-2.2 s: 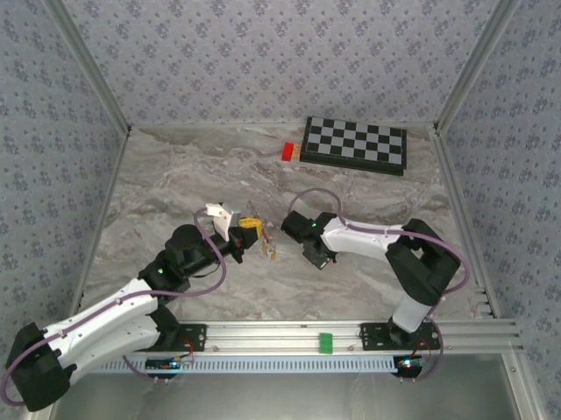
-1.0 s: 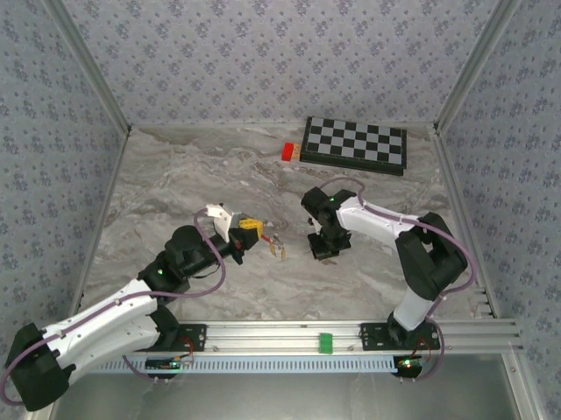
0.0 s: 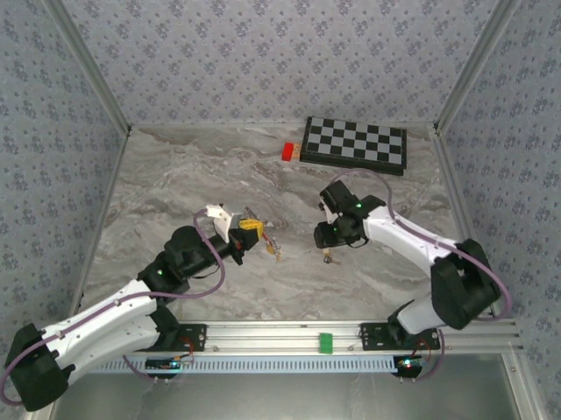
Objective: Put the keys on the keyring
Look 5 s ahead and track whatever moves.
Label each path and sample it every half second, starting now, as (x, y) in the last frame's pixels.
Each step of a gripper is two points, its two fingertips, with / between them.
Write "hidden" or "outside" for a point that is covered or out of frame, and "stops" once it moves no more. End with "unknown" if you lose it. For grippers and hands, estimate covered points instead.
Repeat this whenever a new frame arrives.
key with yellow tag: (327, 255) (327, 256) (327, 256) (327, 256) (327, 256) (326, 256) (329, 248) (330, 239) (324, 231) (312, 234) (308, 232)
robot's right gripper: (321, 242)/(334, 240) (325, 248)/(333, 247) (329, 253)/(334, 253) (327, 253)/(332, 254) (327, 254)/(332, 254) (329, 255)/(329, 255) (331, 243)/(331, 243) (330, 235)/(330, 235) (324, 226)/(324, 226) (315, 227)/(315, 227) (310, 229)/(310, 229)

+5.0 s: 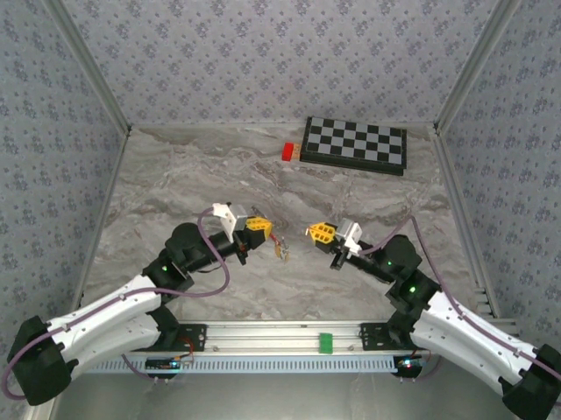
metal keyring with red grip: (266, 227) (272, 230) (278, 233) stops
key with yellow tag: (308, 232) (301, 234) (292, 237) (289, 240) (286, 240) (285, 239) (284, 239) stops
robot's left gripper: (270, 223)/(270, 223) (275, 225)/(275, 225) (278, 231)/(278, 231) stops
robot's right gripper: (310, 229)/(310, 229) (305, 231)/(305, 231) (294, 233)/(294, 233) (288, 236)/(288, 236) (287, 236)/(287, 236) (287, 236)/(287, 236) (286, 237)/(286, 237) (287, 234)/(287, 234) (286, 235)/(286, 235) (286, 238)/(286, 238) (284, 244)/(287, 238)

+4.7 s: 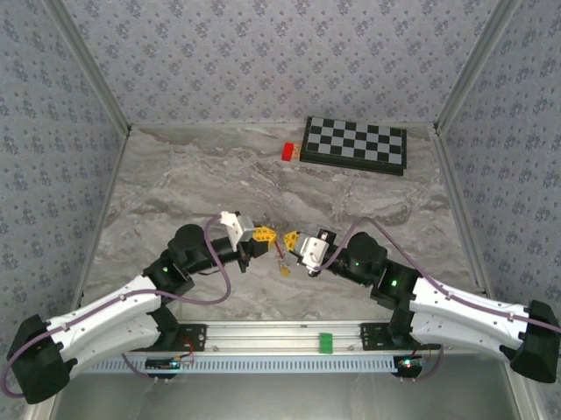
metal keyring with red grip: (275, 236) (275, 235) (280, 229) (280, 222) (279, 220) (281, 221) (285, 222) (286, 222) (288, 223) (283, 221) (281, 220)
key with yellow tag: (283, 239) (280, 235) (285, 235) (285, 227) (286, 225) (286, 225) (287, 226) (287, 227) (288, 227) (288, 234) (286, 232)
robot's left gripper: (275, 233)/(275, 233) (274, 232)/(274, 232) (279, 229)/(279, 229) (281, 220)/(281, 220) (282, 217)/(282, 217) (283, 217)/(283, 217) (283, 218)/(283, 218) (283, 218)/(283, 218) stops
robot's right gripper: (286, 238)/(286, 238) (286, 246)/(289, 238) (303, 228)/(310, 218) (296, 222)/(299, 215) (291, 222)/(292, 217) (289, 221)/(291, 215) (292, 217)/(295, 209) (287, 220)/(288, 214) (287, 226)/(288, 220) (296, 229)/(298, 221) (286, 221)/(288, 215)

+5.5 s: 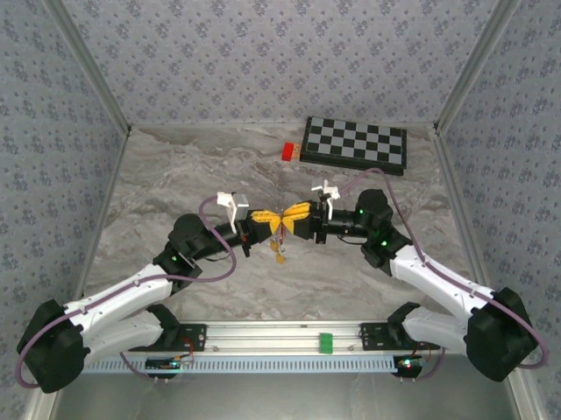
metal keyring with red grip: (280, 220) (282, 220) (286, 226) (284, 236) (284, 239) (283, 242) (283, 241) (285, 230) (285, 225) stops
key with yellow tag: (284, 230) (282, 232) (278, 239) (275, 253) (276, 256) (276, 256) (277, 255) (280, 249) (282, 245) (281, 244) (275, 245)
robot's left gripper: (279, 217)/(279, 217) (279, 216)/(279, 216) (272, 217)/(275, 222) (270, 228)/(273, 234) (272, 231)/(275, 238) (278, 235)/(280, 241) (280, 239)/(280, 239) (281, 225)/(281, 225) (285, 223)/(285, 223) (285, 219)/(285, 219) (287, 219)/(287, 219)
robot's right gripper: (283, 220)/(285, 215) (283, 219)/(283, 219) (287, 223)/(287, 223) (285, 234)/(285, 234) (284, 240)/(284, 240) (283, 243)/(283, 243) (283, 244)/(284, 240) (295, 231)/(298, 225) (292, 221)/(293, 216) (292, 228)/(293, 224) (287, 233)/(290, 224)

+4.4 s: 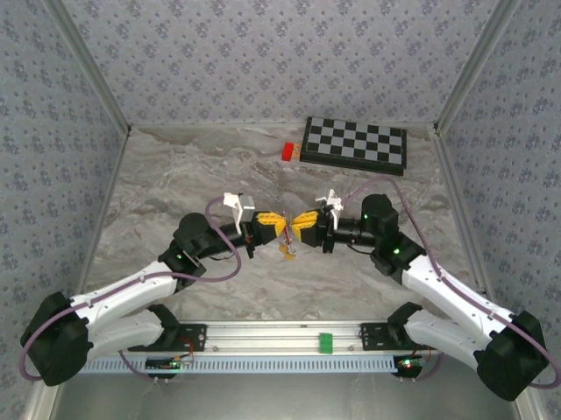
robot's left gripper: (285, 219)/(285, 219) (287, 219)/(287, 219) (287, 218)/(287, 218) (285, 217)/(285, 217) (285, 217)/(285, 217) (284, 217)/(284, 217) (283, 217)/(283, 217) (283, 215)/(283, 215) (283, 215)/(283, 215) (284, 214)/(284, 214) (271, 211)/(274, 215)
robot's right gripper: (292, 227)/(294, 223) (287, 233)/(289, 225) (289, 230)/(292, 223) (300, 227)/(302, 222) (291, 225)/(293, 219) (289, 224)/(290, 222) (288, 232)/(289, 227) (296, 216)/(298, 210) (287, 220)/(288, 215) stops

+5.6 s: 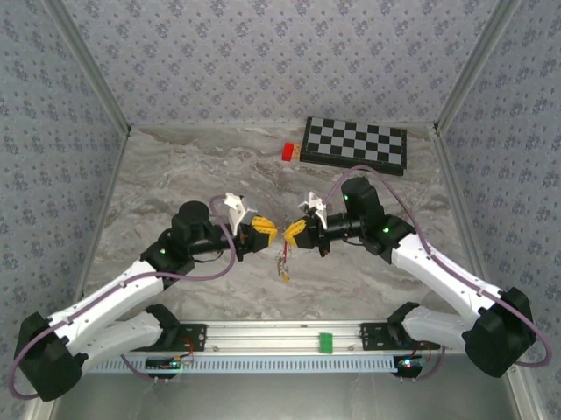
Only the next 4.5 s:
metal keyring with red grip: (286, 238) (285, 239) (285, 241) (285, 238) (284, 225) (286, 224) (287, 222) (286, 219) stops
key with yellow tag: (288, 248) (288, 248) (289, 249) (290, 246) (292, 234) (291, 231) (290, 229) stops
robot's left gripper: (274, 226)/(277, 231) (278, 231)/(280, 236) (281, 234)/(283, 239) (283, 237)/(283, 237) (284, 220)/(284, 220) (288, 220)/(288, 220) (286, 218)/(286, 218) (285, 216)/(285, 216) stops
robot's right gripper: (286, 237)/(286, 237) (286, 240)/(286, 240) (285, 240)/(285, 240) (285, 242)/(286, 237) (297, 228)/(299, 221) (296, 222)/(296, 220) (290, 227)/(290, 226) (295, 228)/(297, 221) (300, 217)/(303, 208) (294, 225)/(297, 217)

